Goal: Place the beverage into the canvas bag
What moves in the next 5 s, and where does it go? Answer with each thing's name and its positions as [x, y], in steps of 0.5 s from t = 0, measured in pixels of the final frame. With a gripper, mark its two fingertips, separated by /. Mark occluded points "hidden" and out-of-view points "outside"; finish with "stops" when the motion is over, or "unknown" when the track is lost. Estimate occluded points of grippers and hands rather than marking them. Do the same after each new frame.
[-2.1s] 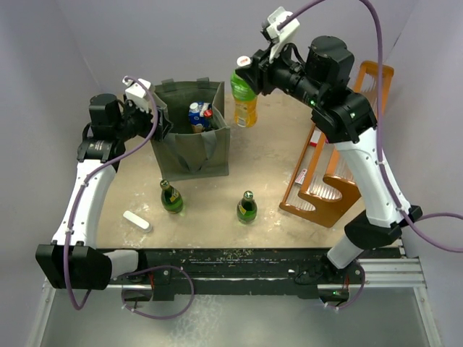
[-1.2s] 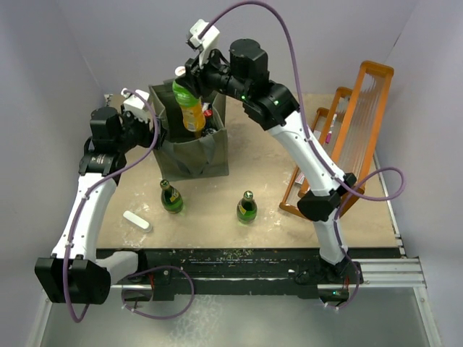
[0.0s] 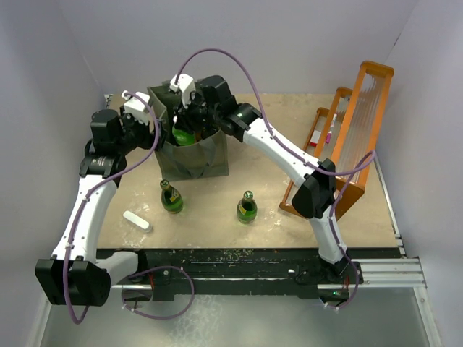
robot's left gripper: [149, 125]/[168, 133] [148, 124]/[168, 132] [149, 124]/[168, 132] [149, 123]/[170, 132] [150, 122]/[172, 132] [149, 122]/[171, 132] [149, 122]/[171, 132] [146, 118]/[169, 128] [134, 130]/[159, 149] [151, 169]/[166, 190] [164, 176]/[174, 195]
robot's right gripper: [175, 126]/[180, 119] [181, 133]/[185, 126] [186, 136]/[189, 129] [187, 139]/[190, 132] [184, 140]/[190, 129] [180, 138]/[188, 122] [181, 124]/[190, 106] [196, 122]/[206, 102] [236, 135]/[249, 117] [243, 133]/[260, 112] [249, 130]/[268, 110]

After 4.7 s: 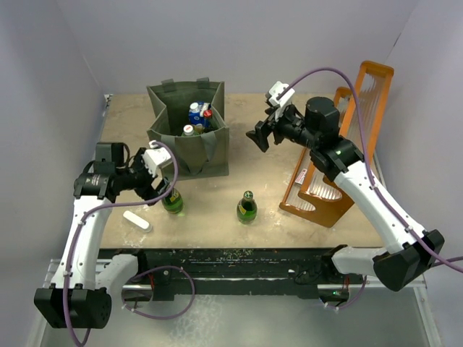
green glass bottle: [171, 199] [171, 199] [171, 199] [175, 193] [179, 188] [184, 180] [176, 141] [167, 107] [177, 90] [179, 96] [166, 100]
robot's left gripper: [155, 174]/[168, 193] [167, 177]/[175, 193] [166, 179]/[174, 194] [167, 183]/[172, 193] [168, 188]/[171, 194] [172, 167]/[175, 175] [174, 116]/[179, 123] [167, 70]/[174, 75] [175, 54]/[182, 58] [178, 65]/[185, 69] [166, 78]/[173, 82]
robot's right gripper: [247, 132]/[264, 111] [250, 130]/[268, 110] [250, 131]/[268, 110] [250, 131]/[267, 110] [250, 133]/[268, 112] [253, 130]/[272, 110] [258, 128]/[276, 108] [261, 126]/[280, 107] stops

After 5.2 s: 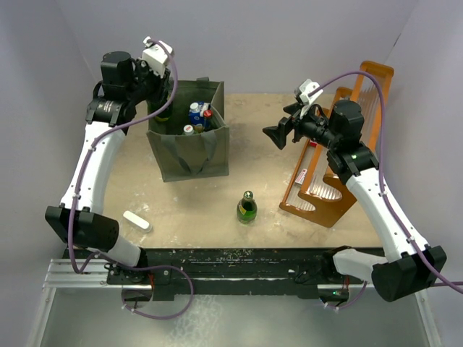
green glass bottle: [162, 102] [160, 106] [166, 114] [170, 119] [172, 127] hidden hidden hidden hidden hidden [175, 135]
robot's left gripper: [162, 78]/[169, 83] [163, 81]/[170, 86] [170, 89]/[176, 94] [172, 95]/[178, 99] [174, 102]/[179, 106] [174, 111]/[180, 115] [175, 114]/[180, 118] [175, 118]/[181, 122] [172, 117]/[182, 124] [168, 107]/[182, 116] [162, 80]/[185, 96]

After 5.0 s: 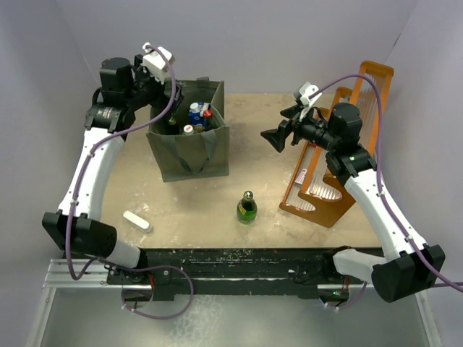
green glass bottle: [247, 209] [247, 209] [247, 209] [247, 209] [247, 209] [247, 209] [245, 208] [241, 207] [238, 185] [223, 159] [188, 135]
robot's left gripper: [162, 80]/[185, 96] [194, 107]/[207, 131] [232, 148]/[232, 176] [256, 177]/[250, 202] [252, 190]/[247, 209] [253, 192]/[250, 206] [253, 196]/[251, 203] [248, 196]/[246, 203] [239, 168]/[238, 176] [218, 137]/[219, 146] [183, 104]/[188, 113]
robot's right gripper: [262, 132]/[280, 112] [263, 131]/[281, 112] [276, 124]/[296, 108] [281, 121]/[302, 106] [281, 122]/[301, 107] [281, 123]/[301, 108] stops

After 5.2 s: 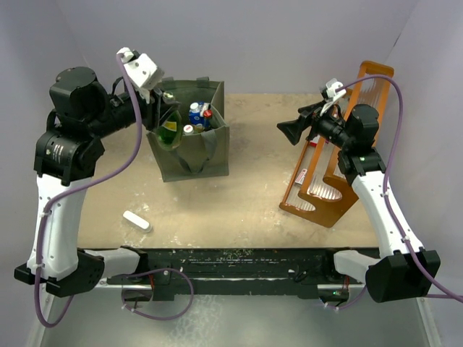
green glass bottle: [169, 125] [169, 109] [172, 113] [171, 124] [169, 131] hidden hidden hidden hidden hidden hidden
robot's left gripper: [174, 93]/[180, 101] [170, 69]/[178, 75] [180, 83]/[187, 88] [179, 102]/[185, 107] [173, 111]/[179, 116] [173, 120]/[179, 124] [172, 123]/[178, 127] [173, 127]/[179, 130] [173, 131]/[179, 135] [176, 138]/[181, 142] [176, 142]/[181, 146]

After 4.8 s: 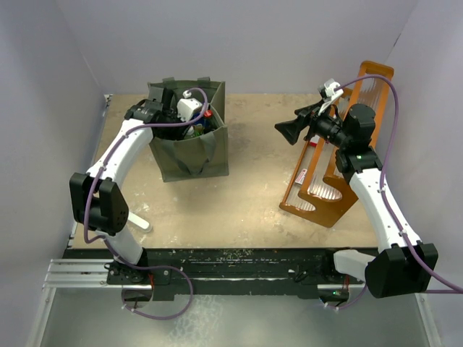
robot's left gripper: [176, 139]/[181, 144] [176, 141]/[181, 146] [173, 137]/[184, 147] [171, 127]/[185, 140] [163, 109]/[182, 125] [150, 101]/[176, 116] [130, 98]/[160, 110] [119, 103]/[150, 113] [122, 105]/[153, 117] [122, 109]/[151, 120] [118, 112]/[148, 122]
robot's right gripper: [276, 124]/[294, 111] [276, 124]/[294, 111] [276, 124]/[294, 111] [276, 124]/[294, 111] [275, 124]/[294, 112] [281, 118]/[302, 106] [300, 112]/[327, 99] [318, 110]/[351, 98] [326, 118]/[361, 108] [328, 122]/[364, 113] [335, 122]/[370, 114]

